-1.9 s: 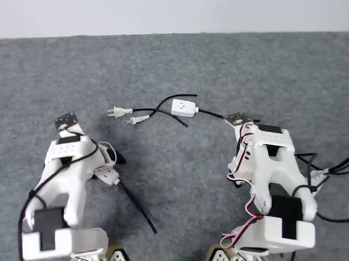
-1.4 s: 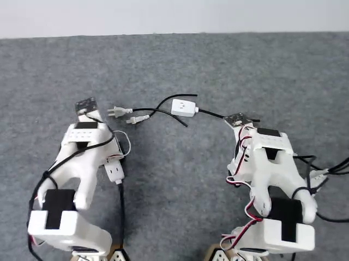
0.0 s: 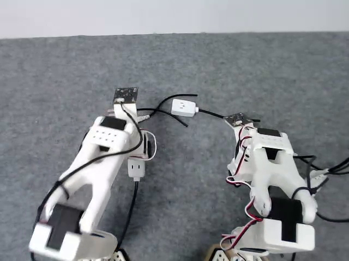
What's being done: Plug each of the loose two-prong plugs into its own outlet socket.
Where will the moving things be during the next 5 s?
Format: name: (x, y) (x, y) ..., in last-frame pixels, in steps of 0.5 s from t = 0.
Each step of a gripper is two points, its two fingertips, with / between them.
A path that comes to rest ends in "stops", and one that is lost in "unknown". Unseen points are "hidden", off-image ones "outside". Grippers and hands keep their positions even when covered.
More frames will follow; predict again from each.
white two-prong plug with black cord: (141, 112) (141, 112) (141, 112) (141, 112) (143, 113) (144, 113) (157, 122) (187, 146) (210, 163) (207, 157) (203, 154)
left gripper: (128, 162)/(148, 159) (119, 161)/(148, 154) (95, 161)/(123, 145) (74, 164)/(98, 146) (69, 165)/(92, 147) (65, 165)/(87, 148) stops
right gripper: (237, 186)/(254, 176) (237, 186)/(254, 176) (227, 179)/(243, 169) (206, 163)/(221, 153) (196, 149)/(208, 140) (186, 135)/(195, 127) (187, 131)/(193, 125) (205, 143)/(211, 138) (219, 150)/(225, 145) (217, 136)/(223, 133) (208, 132)/(216, 128)

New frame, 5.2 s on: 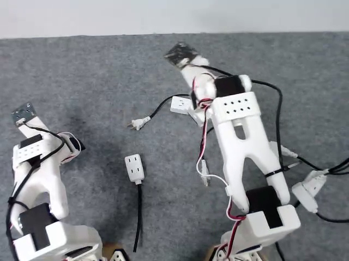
right gripper: (206, 134)/(218, 128) (205, 154)/(218, 150) (203, 168)/(216, 162) (202, 170)/(214, 164) (201, 169)/(211, 165) (198, 169)/(209, 166) (196, 168)/(207, 166) (196, 169)/(206, 167) stops

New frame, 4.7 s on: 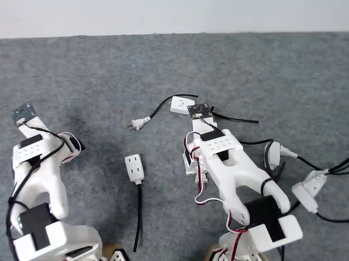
white two-prong plug with black cord: (201, 157) (201, 157) (186, 149) (158, 144) (138, 158) (136, 167) (140, 169) (165, 158) (184, 153) (189, 152) (189, 152)
left gripper: (62, 165)/(85, 148) (63, 165)/(87, 149) (69, 163)/(93, 160) (79, 164)/(98, 173) (87, 169)/(103, 186) (90, 177)/(102, 195) (86, 178)/(102, 190) (85, 178)/(101, 187) stops
right gripper: (196, 171)/(204, 169) (196, 171)/(204, 169) (187, 170)/(194, 167) (167, 173)/(174, 168) (152, 177)/(158, 172) (151, 176)/(157, 170) (151, 176)/(158, 170) (166, 171)/(175, 165) (177, 162)/(189, 156) (180, 160)/(193, 155) (181, 164)/(194, 160)

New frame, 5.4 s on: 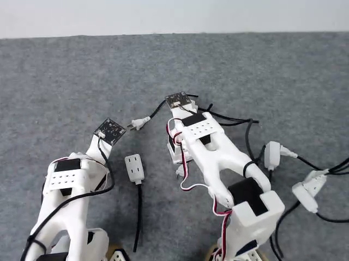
white two-prong plug with black cord: (189, 151) (189, 152) (189, 152) (189, 152) (162, 141) (145, 141) (143, 146) (139, 148) (138, 148) (138, 147) (137, 144)
left gripper: (85, 178)/(100, 187) (85, 178)/(100, 187) (85, 178)/(100, 187) (85, 178)/(100, 187) (87, 172)/(102, 188) (88, 173)/(100, 192) (83, 176)/(97, 190) (77, 175)/(93, 183) stops
right gripper: (179, 163)/(191, 159) (182, 164)/(192, 160) (184, 165)/(193, 162) (185, 165)/(194, 162) (167, 163)/(175, 159) (150, 165)/(157, 161) (145, 169)/(152, 164) (140, 170)/(147, 166) (138, 170)/(145, 165) (139, 168)/(146, 164) (139, 166)/(146, 162)

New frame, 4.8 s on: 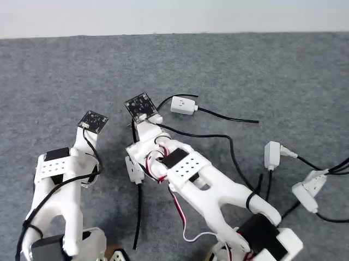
white two-prong plug with black cord: (138, 145) (135, 142) (133, 139) (169, 159) (172, 158) (173, 158) (169, 152) (154, 137) (138, 145) (138, 149) (137, 149)
left gripper: (75, 175)/(93, 181) (75, 175)/(93, 181) (75, 175)/(93, 181) (75, 175)/(93, 181) (75, 175)/(93, 181) (75, 175)/(93, 181) (76, 174)/(94, 180) (81, 167)/(99, 178) (89, 167)/(104, 185) (88, 174)/(101, 192) (83, 176)/(97, 190)
right gripper: (140, 167)/(147, 163) (138, 164)/(145, 160) (137, 161)/(145, 157) (168, 173)/(178, 169) (174, 172)/(184, 167) (176, 172)/(184, 167) (174, 169)/(181, 164) (161, 162)/(168, 157) (146, 170)/(152, 165) (141, 171)/(147, 165) (138, 170)/(144, 164)

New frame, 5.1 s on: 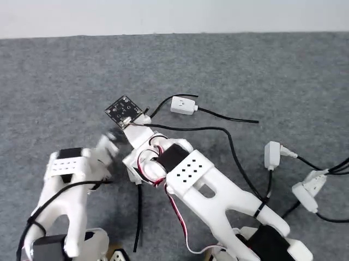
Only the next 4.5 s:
white outlet socket with black cord: (137, 182) (137, 182) (137, 182) (139, 183) (140, 183) (159, 183) (202, 183) (245, 182) (264, 183) (264, 184)
white two-prong plug with black cord: (137, 149) (137, 150) (137, 150) (136, 151) (135, 152) (154, 150) (203, 146) (251, 141) (272, 147) (274, 154)
left gripper: (82, 176)/(96, 189) (76, 175)/(92, 182) (71, 173)/(89, 176) (65, 172)/(83, 172) (59, 171)/(77, 168) (54, 169)/(72, 164) (52, 166)/(70, 161) (49, 164)/(67, 158) (50, 162)/(68, 156) (51, 162)/(70, 156)
right gripper: (137, 170)/(143, 164) (137, 169)/(143, 164) (136, 169)/(142, 164) (135, 173)/(144, 166) (133, 177)/(146, 169) (150, 178)/(165, 169) (194, 174)/(209, 167) (238, 170)/(252, 165) (255, 172)/(272, 166) (241, 154)/(261, 146)

